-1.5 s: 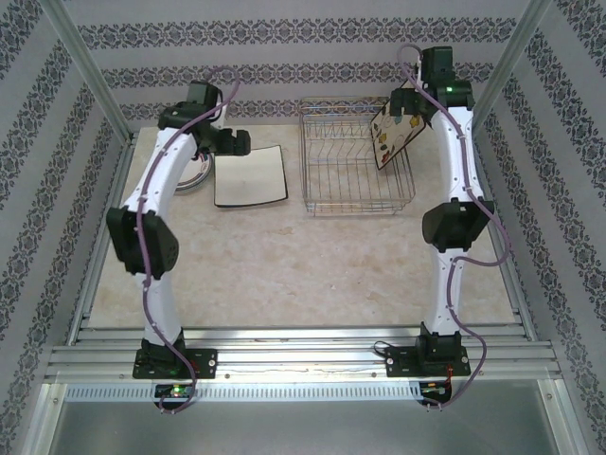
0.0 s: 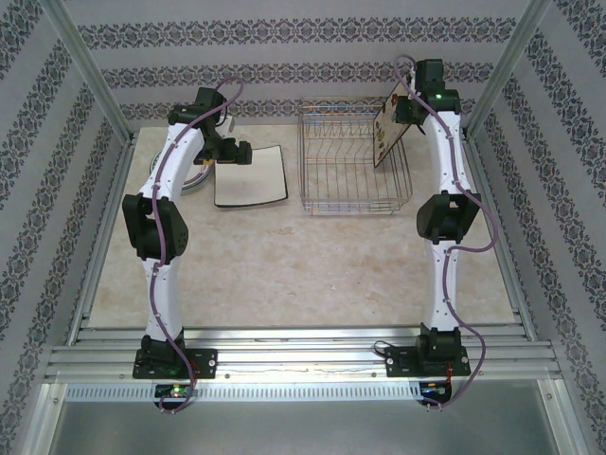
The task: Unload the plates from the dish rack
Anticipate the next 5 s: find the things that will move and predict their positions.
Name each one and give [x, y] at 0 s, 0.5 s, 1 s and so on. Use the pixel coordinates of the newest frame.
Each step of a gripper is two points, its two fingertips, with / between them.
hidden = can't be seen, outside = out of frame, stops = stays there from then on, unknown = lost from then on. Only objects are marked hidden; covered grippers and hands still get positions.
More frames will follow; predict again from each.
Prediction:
square floral plate: [393, 123] [399, 119] [404, 115] [387, 119] [363, 125] [340, 131] [326, 138] [304, 147] [294, 149] [292, 148] [289, 146]
robot's left gripper: [212, 162]/[243, 162] [212, 162]/[243, 162] [212, 165]/[243, 165] [212, 162]/[244, 163] [211, 164]/[243, 164] [211, 160]/[243, 160] [234, 151]/[258, 143] [265, 149]/[273, 138] [272, 154]/[276, 145] [271, 152]/[271, 151] [269, 156]/[269, 154]
robot's right gripper: [407, 114]/[409, 114] [406, 114]/[407, 114] [414, 106]/[415, 106] [429, 83]/[431, 83] [399, 102]/[400, 103] [371, 140]/[371, 142] [363, 146]/[363, 148] [335, 153]/[336, 154] [329, 151]/[329, 152] stops

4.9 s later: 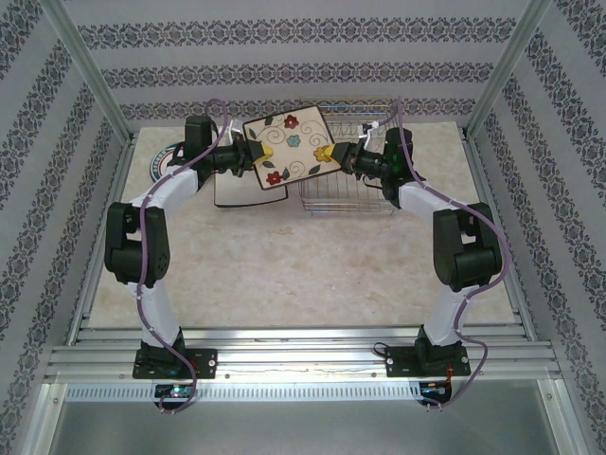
square floral plate: [291, 147] [282, 144] [273, 142] [255, 133] [228, 132] [225, 144] [234, 157] [242, 170] [246, 170] stops
robot's left gripper: [270, 155]/[270, 154] [265, 158]/[266, 157] [259, 154]/[260, 152] [237, 141]/[238, 140] [211, 152]/[212, 151] [221, 158]/[222, 157] [232, 180]/[232, 179] [239, 188]/[239, 187] [243, 191]/[243, 189] stops
robot's right gripper: [325, 152]/[325, 153] [323, 152]/[324, 153] [322, 135]/[332, 149] [344, 122]/[372, 131] [377, 156]/[413, 149] [380, 167]/[415, 158] [380, 173]/[414, 164] [376, 175]/[410, 164] stops

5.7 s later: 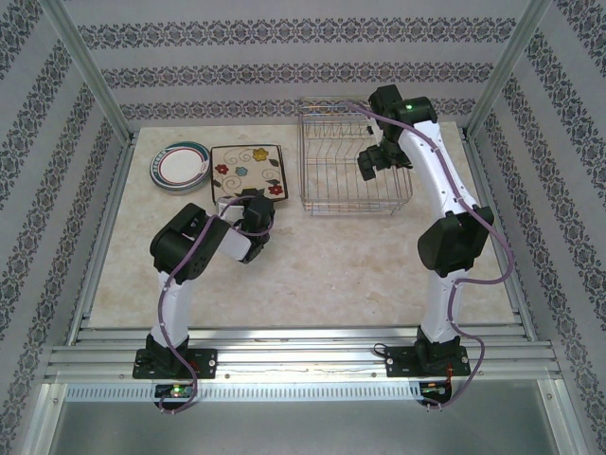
robot's left gripper: [247, 191]/[247, 190] [250, 193]/[250, 191] [248, 193]/[248, 187] [248, 197]/[250, 184] [247, 198]/[252, 184] [252, 196]/[260, 181] [254, 198]/[263, 184] [254, 199]/[264, 185] [233, 176]/[260, 164] [146, 215]/[181, 204] [148, 228]/[180, 217]
robot's right gripper: [372, 175]/[407, 163] [368, 176]/[402, 165] [369, 175]/[403, 164] [368, 177]/[402, 166] [366, 178]/[401, 168] [364, 181]/[398, 172] [364, 180]/[398, 171] [366, 179]/[400, 171] [392, 175]/[429, 171] [402, 210]/[438, 211] [397, 213]/[430, 216]

